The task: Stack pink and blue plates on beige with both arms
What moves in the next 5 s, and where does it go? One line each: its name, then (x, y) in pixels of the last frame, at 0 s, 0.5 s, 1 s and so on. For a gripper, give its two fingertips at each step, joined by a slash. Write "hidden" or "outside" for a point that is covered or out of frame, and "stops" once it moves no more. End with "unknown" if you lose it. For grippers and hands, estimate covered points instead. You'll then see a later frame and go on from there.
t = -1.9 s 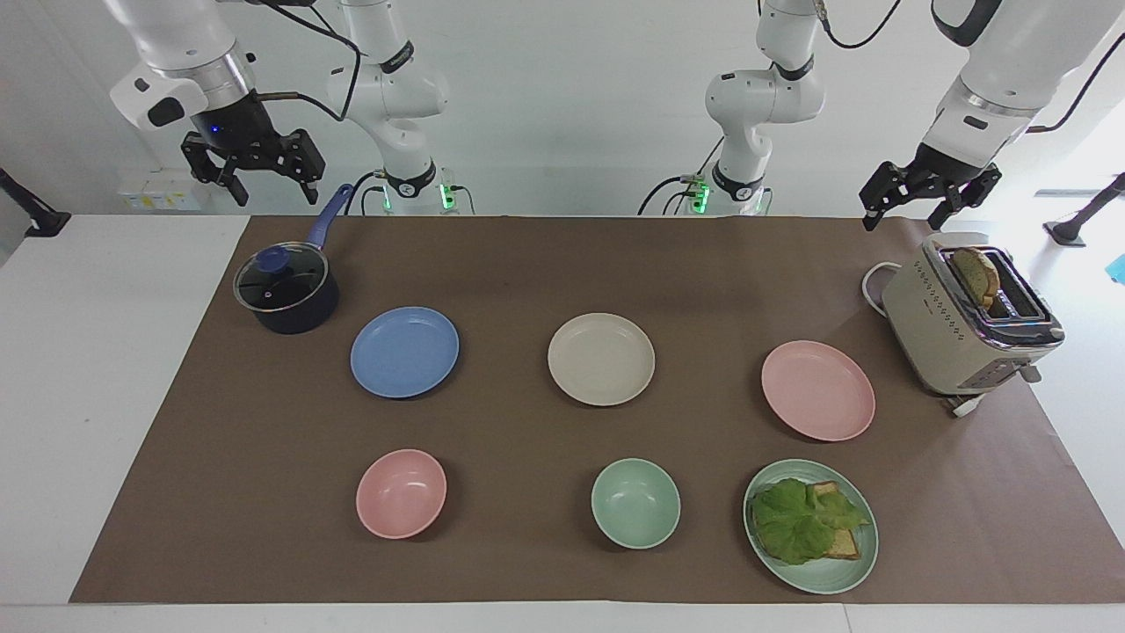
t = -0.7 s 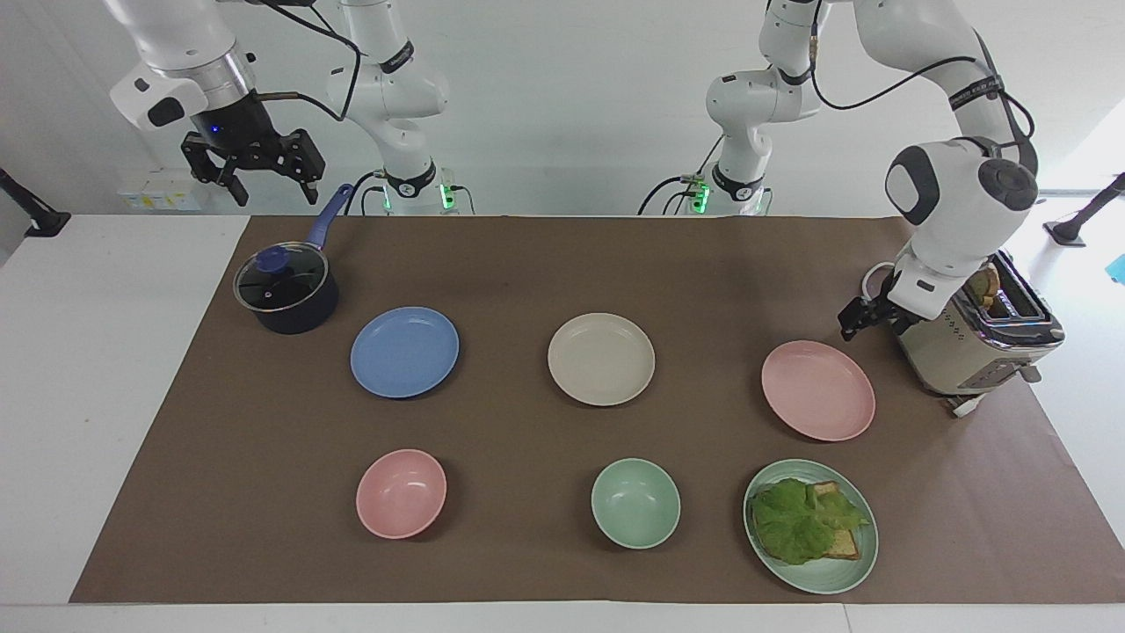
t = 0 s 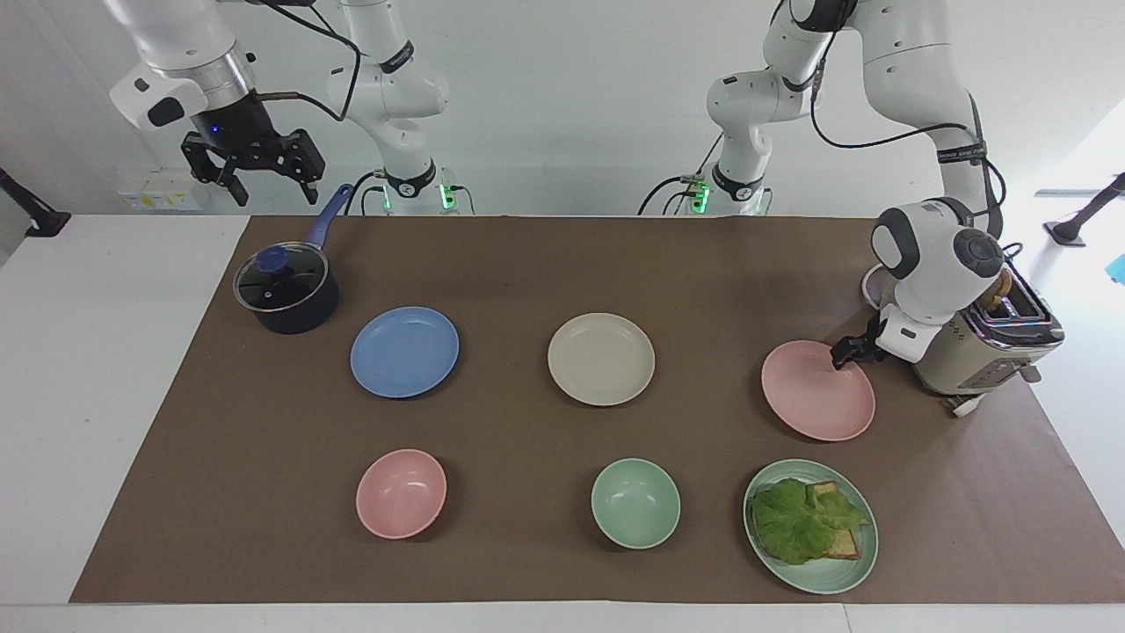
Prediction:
pink plate: (817, 390) (817, 383) (808, 365) (731, 345) (651, 337) (594, 339) (599, 343) (601, 355) stops
robot's left gripper: (838, 366)/(878, 357) (849, 367)/(856, 365) (856, 343)/(858, 342) (782, 334)/(785, 334) (672, 327)/(674, 327) (643, 331)/(645, 332) (647, 334)/(650, 334) (637, 336)/(662, 336) (674, 335)/(716, 333) (841, 290)/(892, 285) (864, 245)/(921, 242)
robot's right gripper: (246, 200)/(311, 199) (246, 200)/(311, 199) (246, 200)/(311, 199) (246, 200)/(311, 199) (246, 200)/(311, 199) (246, 200)/(311, 199) (249, 201)/(314, 200) (245, 217)/(311, 216) (296, 302)/(352, 299) (328, 342)/(377, 335) (334, 345)/(380, 337)

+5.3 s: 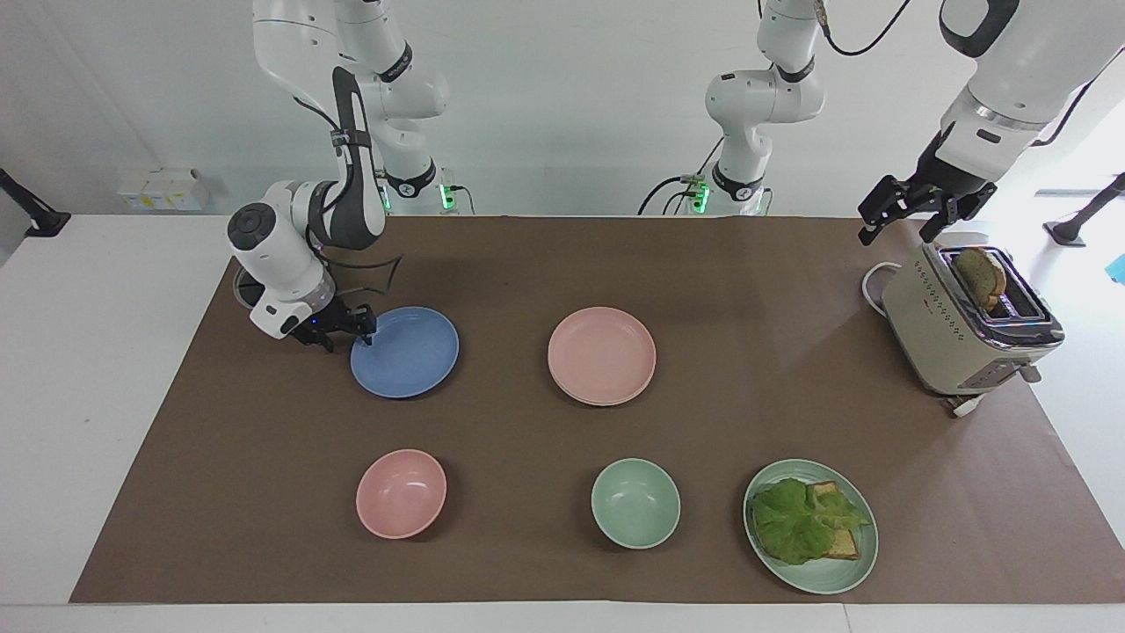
blue plate: (404, 352) (404, 345) (405, 335) (449, 332) (541, 328) (585, 335) (609, 352) (599, 354) stops
robot's right gripper: (333, 349)/(367, 343) (352, 347)/(358, 346) (346, 340)/(348, 339) (406, 336)/(408, 335) (506, 329)/(508, 328) (564, 344)/(566, 344) (547, 352)/(549, 352) (546, 351)/(549, 351) (530, 351)/(564, 347) (443, 341)/(497, 338) (340, 291)/(399, 291)

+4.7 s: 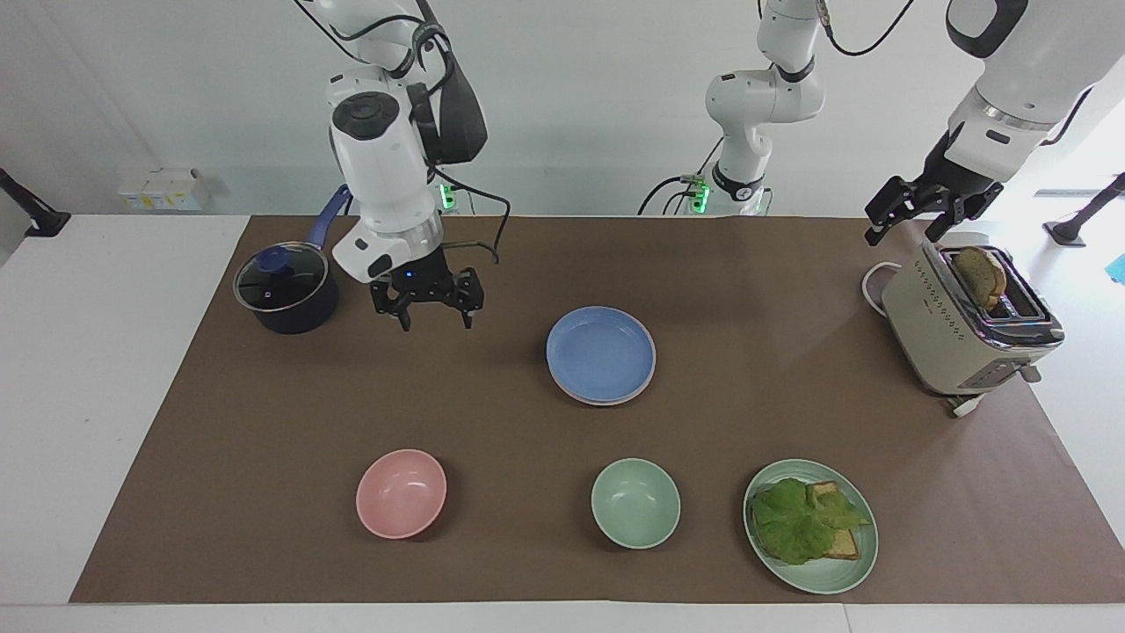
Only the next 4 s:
robot's right gripper: (409, 327)/(466, 325) (315, 271)/(374, 271) (249, 223)/(311, 226) (251, 214)/(317, 215) (254, 198)/(319, 198) stops

